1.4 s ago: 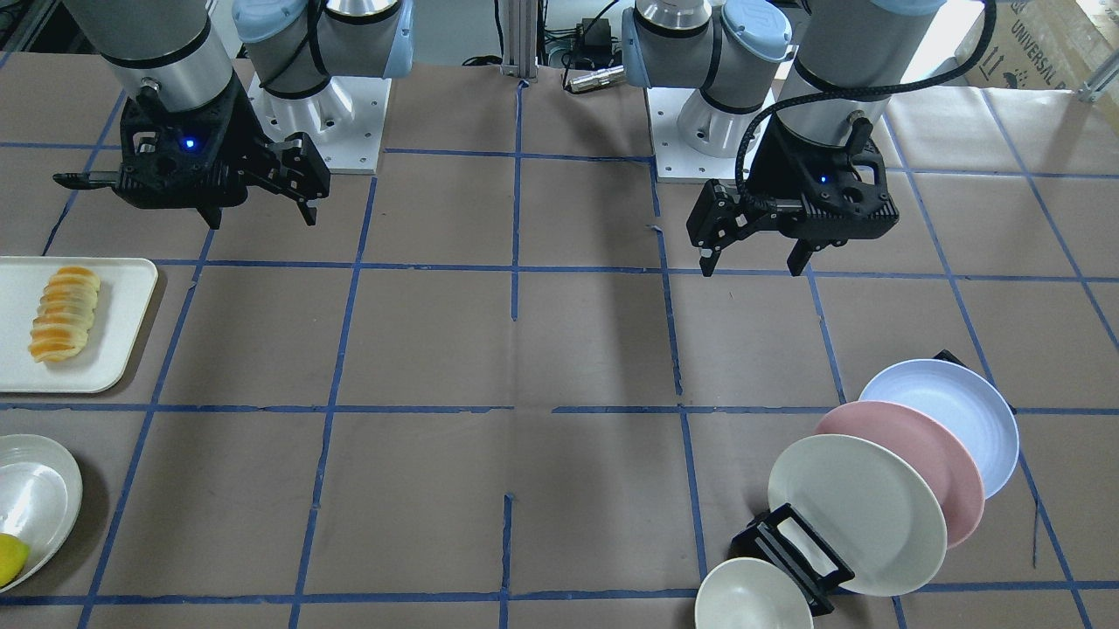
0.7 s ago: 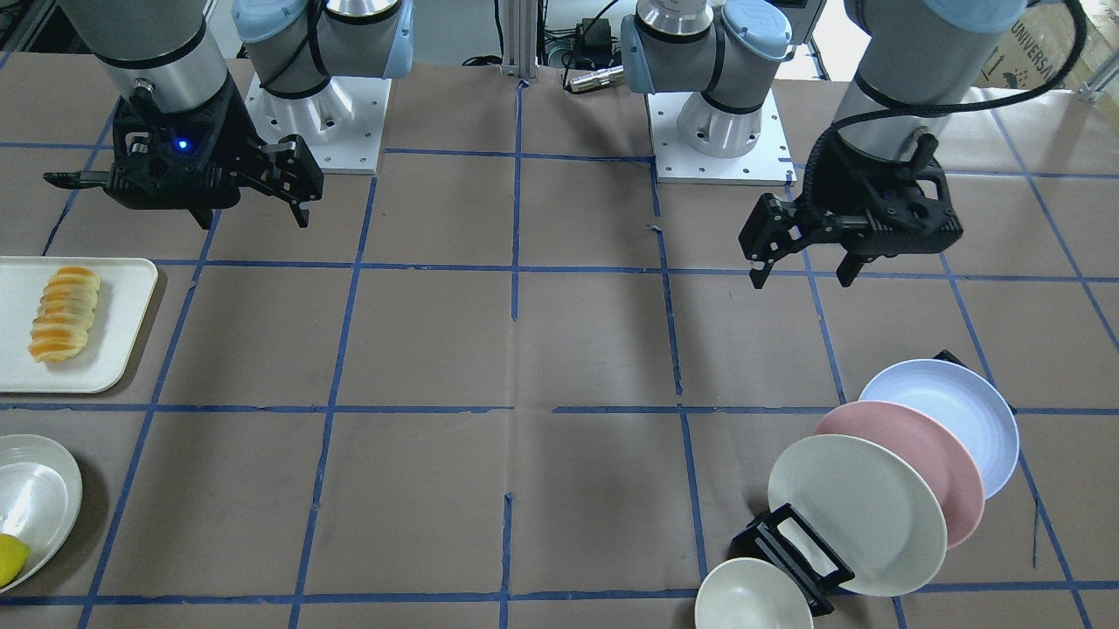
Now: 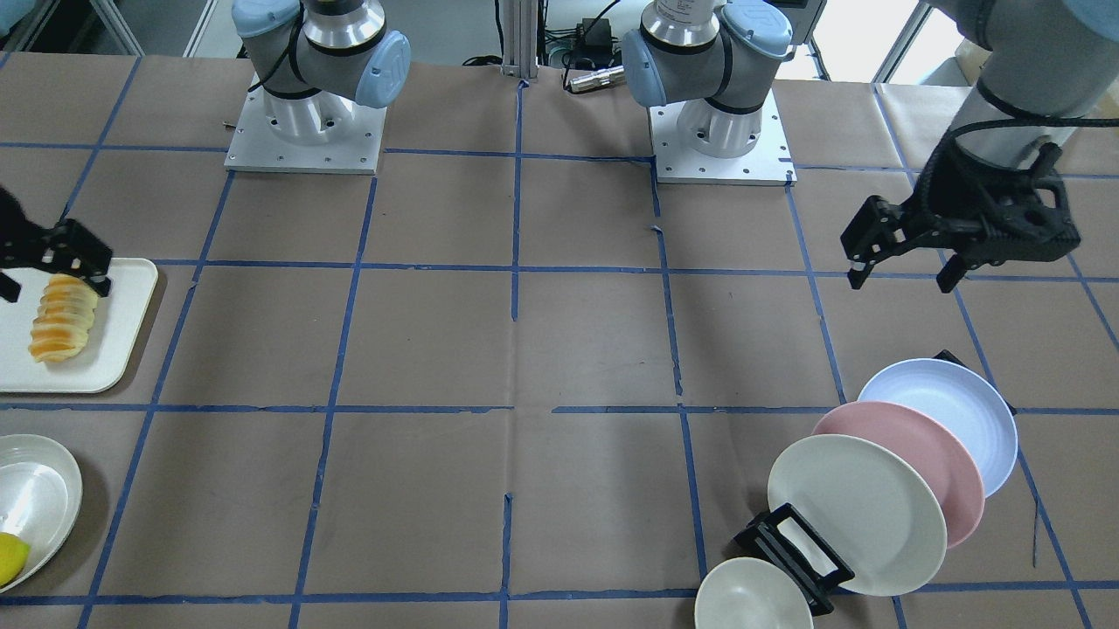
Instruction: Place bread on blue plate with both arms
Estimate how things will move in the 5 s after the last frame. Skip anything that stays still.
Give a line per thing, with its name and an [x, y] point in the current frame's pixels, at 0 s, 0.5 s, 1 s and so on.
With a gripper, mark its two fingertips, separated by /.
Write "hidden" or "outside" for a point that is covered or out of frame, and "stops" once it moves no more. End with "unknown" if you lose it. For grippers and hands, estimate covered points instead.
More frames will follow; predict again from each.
bread loaf: [65, 313] [65, 313] [66, 313] [68, 311] [72, 306] [31, 293] [32, 271] [136, 227] [240, 183] [273, 190] [306, 196]
blue plate: [937, 428] [936, 427] [934, 427] [934, 426] [934, 426] [934, 426] [933, 426] [931, 423] [928, 421] [939, 321] [949, 220]
robot's left gripper: [936, 288]/[854, 285] [1067, 290]/[986, 276] [1093, 346]/[1021, 328] [1114, 445]/[1047, 423] [1089, 484]/[1026, 461] [1050, 498]/[990, 473] [1032, 486]/[977, 464] [1019, 477]/[971, 458] [996, 464]/[987, 461] [1026, 396]/[1022, 395] [1027, 251]/[1023, 250]
robot's right gripper: [111, 280]/[25, 283] [26, 320]/outside [72, 321]/[19, 324] [86, 315]/[37, 318] [74, 311]/[56, 312] [23, 310]/[15, 310] outside [95, 233]/[84, 234] [252, 182]/[242, 182] [304, 190]/[295, 189] [308, 195]/[299, 194]

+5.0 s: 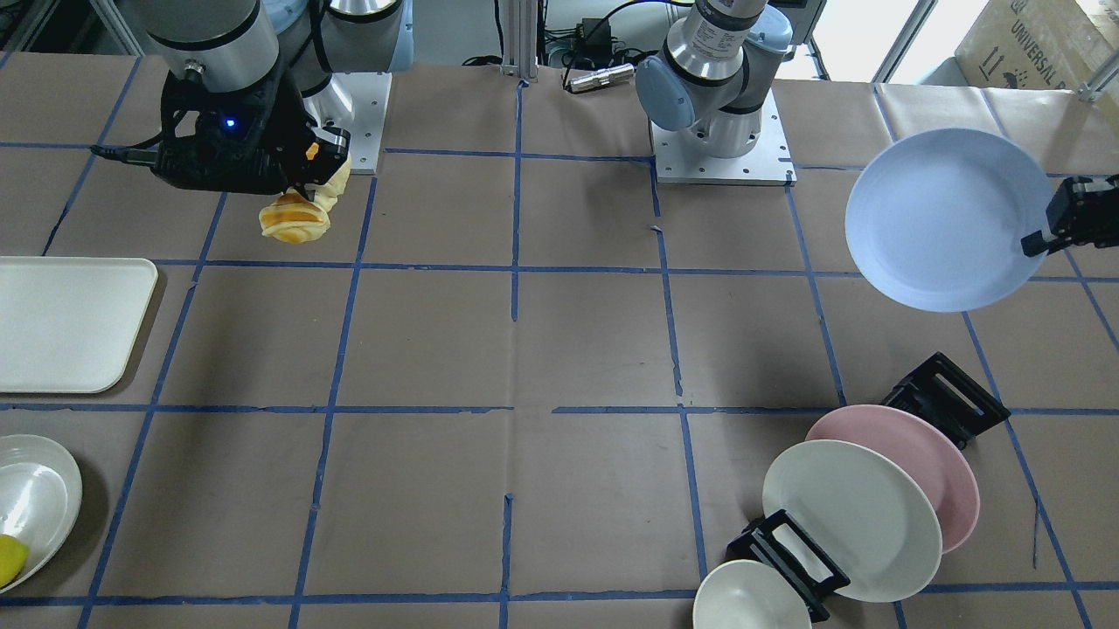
bread loaf: [306, 196] [301, 196] [296, 197] [294, 197] [296, 197] [305, 202] [362, 232] [419, 263] [469, 290] [510, 316] [510, 335]
blue plate: [949, 220] [801, 240] [653, 260] [559, 284] [537, 313] [518, 339] stops
robot's left gripper: [1027, 251]/[1023, 250] [921, 222]/[917, 222] [736, 265]/[731, 265] [613, 277]/[609, 277] [578, 274]/[566, 275] [611, 272]/[544, 273] [796, 325]/[721, 315] [877, 305]/[800, 299] [882, 290]/[806, 287] [877, 266]/[802, 269] [888, 257]/[812, 261]
robot's right gripper: [308, 195]/[299, 194] [306, 189]/[298, 188] [301, 193]/[292, 193] [297, 199]/[288, 198] [297, 198]/[289, 198] [300, 200]/[292, 200] [338, 214]/[330, 214] [415, 255]/[408, 255] [483, 287]/[476, 287] [516, 308]/[510, 308] [519, 318]/[507, 320]

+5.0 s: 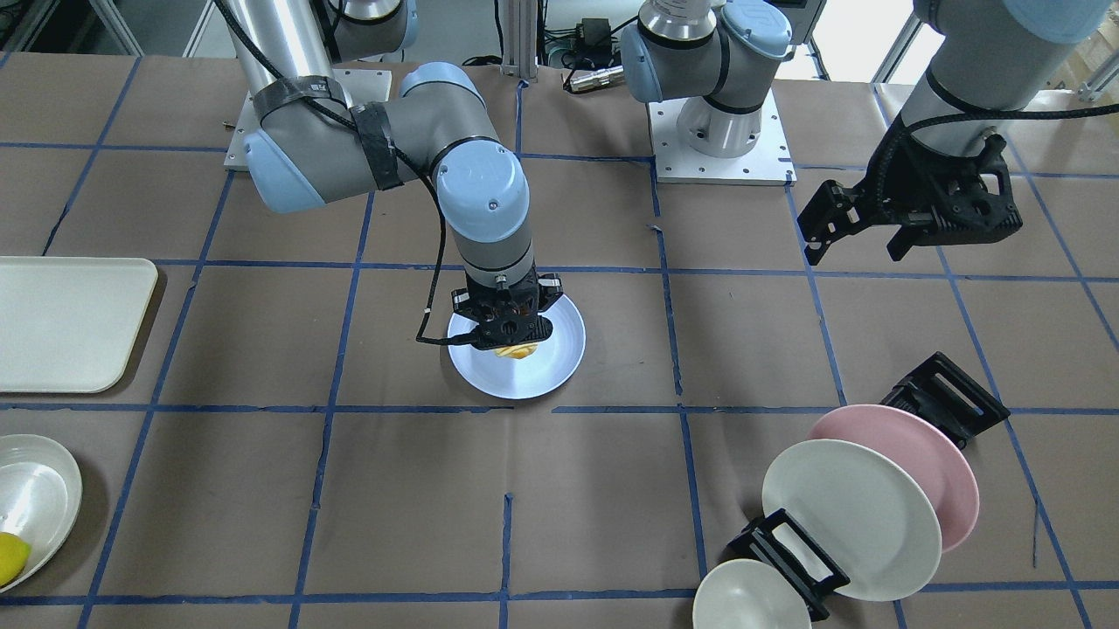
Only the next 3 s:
robot's left gripper: [888, 257]/[812, 261] [878, 267]/[804, 269] [876, 269]/[802, 270] [878, 268]/[804, 269] [875, 268]/[801, 270] [832, 295]/[760, 297] [865, 271]/[786, 275]
robot's right gripper: [519, 318]/[507, 320] [543, 310]/[482, 319] [520, 338]/[453, 351] [435, 321]/[359, 329] [376, 244]/[295, 246] [357, 187]/[272, 188] [352, 184]/[268, 184]

